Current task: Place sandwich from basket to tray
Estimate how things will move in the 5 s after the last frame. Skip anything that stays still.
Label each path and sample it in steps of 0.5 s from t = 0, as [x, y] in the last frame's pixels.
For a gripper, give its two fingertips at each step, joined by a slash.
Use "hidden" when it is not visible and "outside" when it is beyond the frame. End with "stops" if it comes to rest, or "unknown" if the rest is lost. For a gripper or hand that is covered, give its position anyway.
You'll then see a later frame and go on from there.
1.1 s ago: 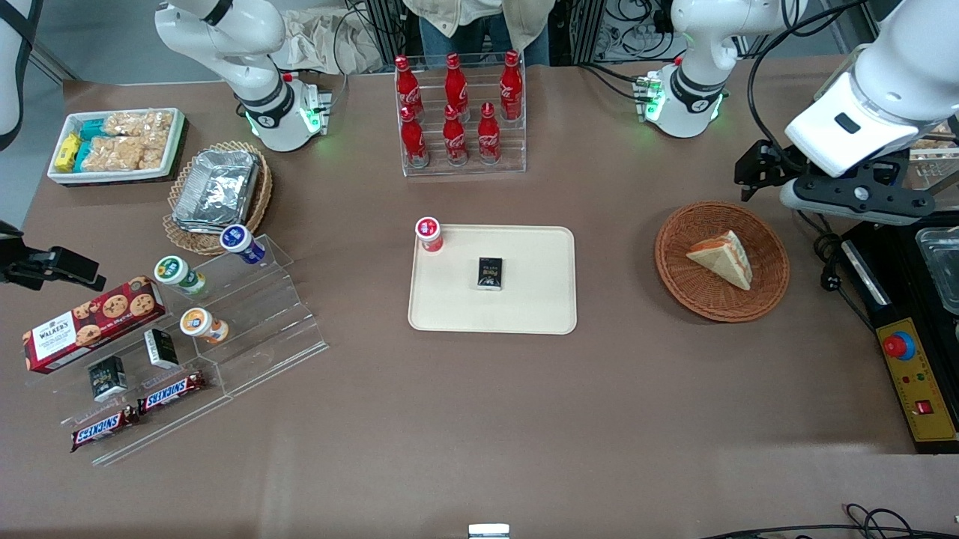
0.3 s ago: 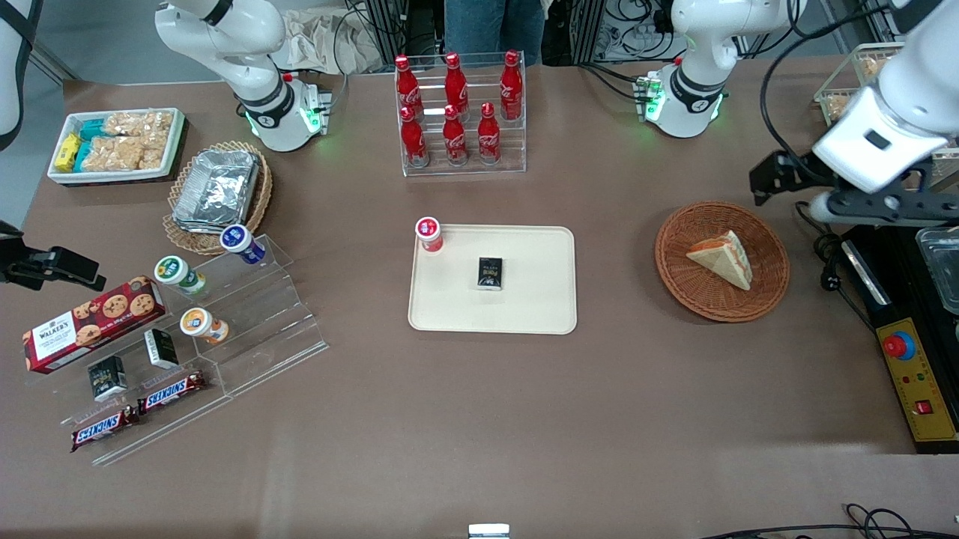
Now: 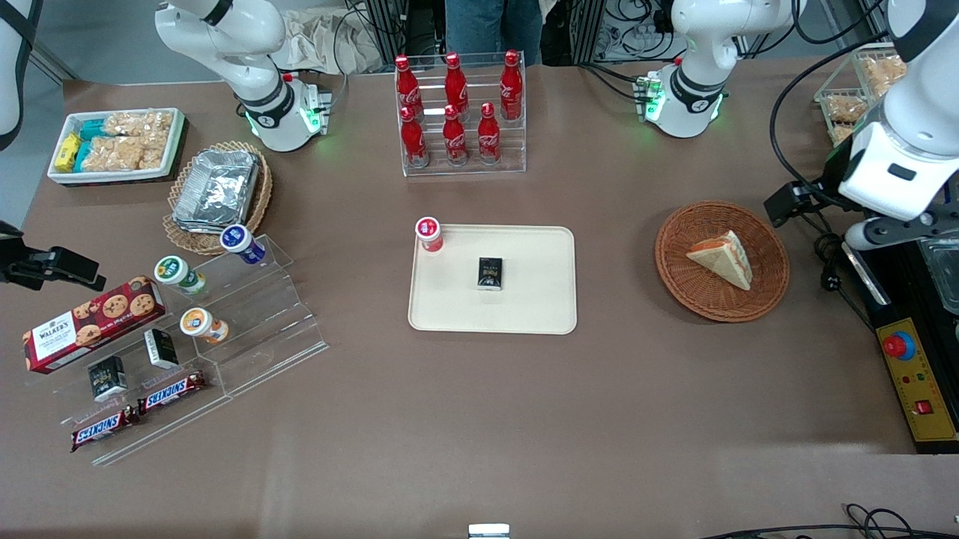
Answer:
triangular sandwich: [724, 259] [724, 259] [724, 259] [724, 259] [724, 259] [724, 259] [723, 260] [704, 263] [648, 269] [593, 276] [566, 279]
gripper: [777, 223]/[838, 207] [816, 226]/[861, 194] [773, 240]/[799, 204] [743, 259]/[762, 224] [727, 259]/[744, 226] [717, 260]/[735, 228] [708, 261]/[719, 243] [701, 248]/[710, 240] [650, 233]/[659, 230] [575, 241]/[584, 240] [559, 250]/[567, 250]

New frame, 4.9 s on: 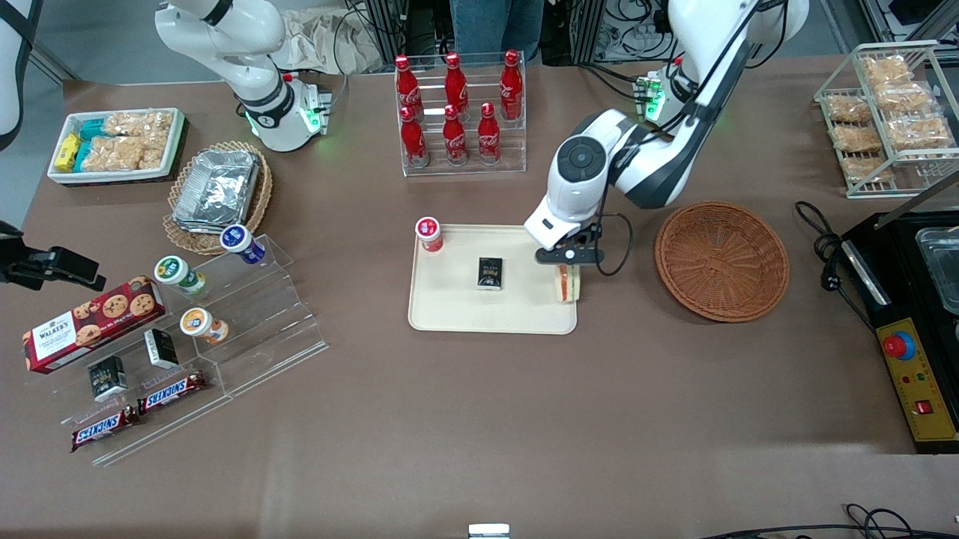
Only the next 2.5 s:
gripper: [560, 246]/[568, 246] [555, 257]/[562, 258] [548, 256]/[577, 260] [562, 235]/[610, 236] [627, 243]/[684, 243] [735, 222]/[795, 229]

